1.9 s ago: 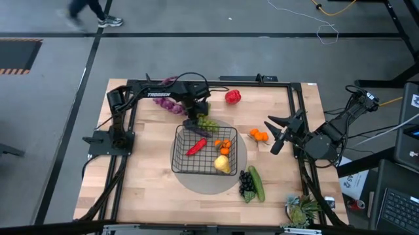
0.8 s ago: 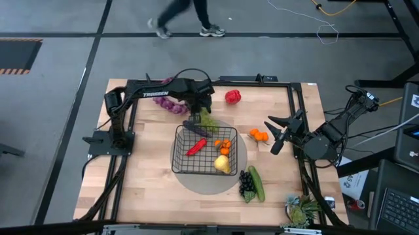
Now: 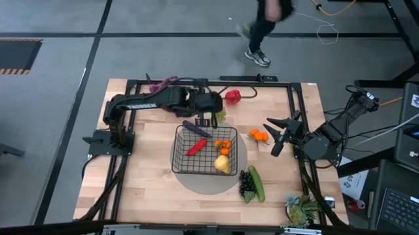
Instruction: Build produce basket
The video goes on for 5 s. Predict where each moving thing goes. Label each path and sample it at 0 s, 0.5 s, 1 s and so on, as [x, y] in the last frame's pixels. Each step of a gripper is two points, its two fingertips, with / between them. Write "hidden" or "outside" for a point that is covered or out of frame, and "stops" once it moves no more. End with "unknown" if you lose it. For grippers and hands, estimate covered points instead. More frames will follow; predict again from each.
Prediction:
green grape bunch: [216, 112] [206, 133] [209, 148] [205, 159] stops
robot's left gripper: [210, 99]/[210, 99] [209, 123]/[209, 123] [208, 131]/[208, 132] [202, 129]/[202, 133] [181, 106]/[181, 110] [166, 93]/[168, 97] [165, 101]/[166, 105] [165, 102]/[167, 106] [167, 102]/[168, 106] stops
robot's right gripper: [264, 125]/[267, 119] [264, 125]/[267, 119] [262, 128]/[265, 122] [262, 128]/[265, 123] [263, 121]/[267, 117] [256, 159]/[259, 155] [260, 185]/[264, 183] [265, 191]/[270, 188] [268, 188]/[274, 186] [259, 177]/[264, 174] [253, 182]/[261, 177]

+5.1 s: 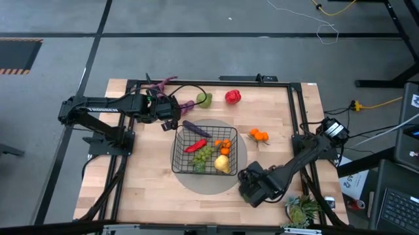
black grape bunch: [247, 185] [247, 185] hidden hidden [252, 162] [235, 139] [217, 143] [215, 142] [215, 145] stops
robot's right gripper: [250, 185]/[258, 180] [251, 192]/[259, 187] [244, 191]/[251, 187] [250, 189]/[251, 188] [257, 166]/[258, 165] [238, 139]/[239, 138] [219, 148]/[219, 147] [216, 145]/[221, 138] [219, 151]/[223, 143] [251, 170]/[256, 163] [256, 185]/[262, 179]

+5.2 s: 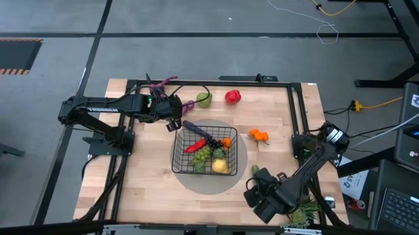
green cucumber: [258, 184] [259, 184] [257, 174] [253, 159] [244, 147] [220, 148] [199, 149] [185, 153] stops
red bell pepper: [232, 97] [232, 97] [232, 97] [232, 97] [232, 97] [232, 97] [232, 97] [232, 97] [232, 97] [242, 105] [251, 114]
robot's right gripper: [256, 188]/[263, 184] [254, 189]/[261, 187] [256, 190]/[261, 189] [265, 164]/[269, 163] [240, 144]/[244, 141] [208, 146]/[212, 142] [198, 149]/[203, 140] [223, 122]/[230, 113] [245, 88]/[253, 80] [232, 81]/[238, 75] [248, 107]/[254, 101]

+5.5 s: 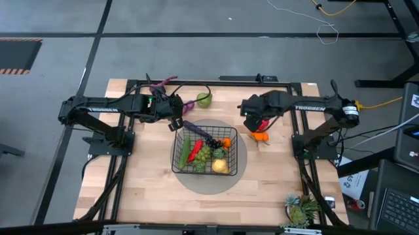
red bell pepper: [261, 122] [261, 123] [262, 122] [262, 122] [263, 122] [265, 123] [266, 122] [267, 112] hidden hidden [192, 143]
robot's left gripper: [177, 103]/[178, 106] [177, 103]/[178, 106] [177, 103]/[178, 106] [177, 103]/[178, 106] [177, 103]/[178, 106] [177, 103]/[178, 106] [177, 103]/[178, 106] [177, 103]/[178, 106] [177, 103]/[179, 106] [169, 98]/[172, 101] [147, 93]/[150, 95]
robot's right gripper: [257, 118]/[264, 111] [249, 117]/[256, 110] [248, 118]/[254, 111] [250, 121]/[254, 115] [252, 123]/[255, 117] [256, 122]/[258, 119] [257, 119]/[258, 118] [248, 103]/[248, 102] [223, 122]/[223, 122] [205, 146]/[205, 145] [184, 143]/[184, 142]

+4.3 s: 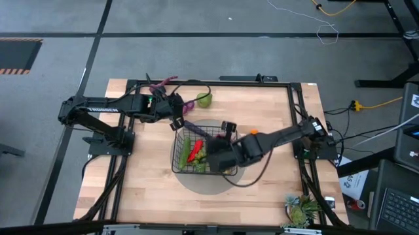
robot's left gripper: [178, 102]/[180, 106] [152, 93]/[155, 96] [151, 97]/[154, 100] [151, 99]/[154, 101] stops
robot's right gripper: [212, 140]/[213, 139] [187, 148]/[187, 147] [184, 138]/[185, 133] [220, 122]/[222, 116] [249, 105]/[254, 100] [245, 143]/[250, 140] [250, 148]/[254, 147] [266, 142]/[271, 141] [263, 151]/[268, 150] [257, 151]/[261, 149] [255, 147]/[261, 144]

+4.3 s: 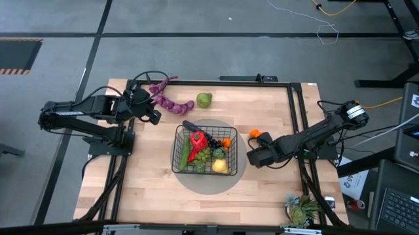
orange tangerine cluster: [258, 138] [258, 138] [258, 138] [258, 138] [259, 136] [260, 133] [250, 122] [230, 129] [206, 148] [187, 163] [187, 163]
robot's right gripper: [257, 153]/[262, 151] [256, 148]/[261, 146] [253, 146]/[261, 144] [253, 146]/[261, 144] [257, 141]/[264, 140] [261, 140]/[261, 140] [258, 131]/[258, 131] [223, 142]/[223, 142] [215, 146]/[216, 141] stops

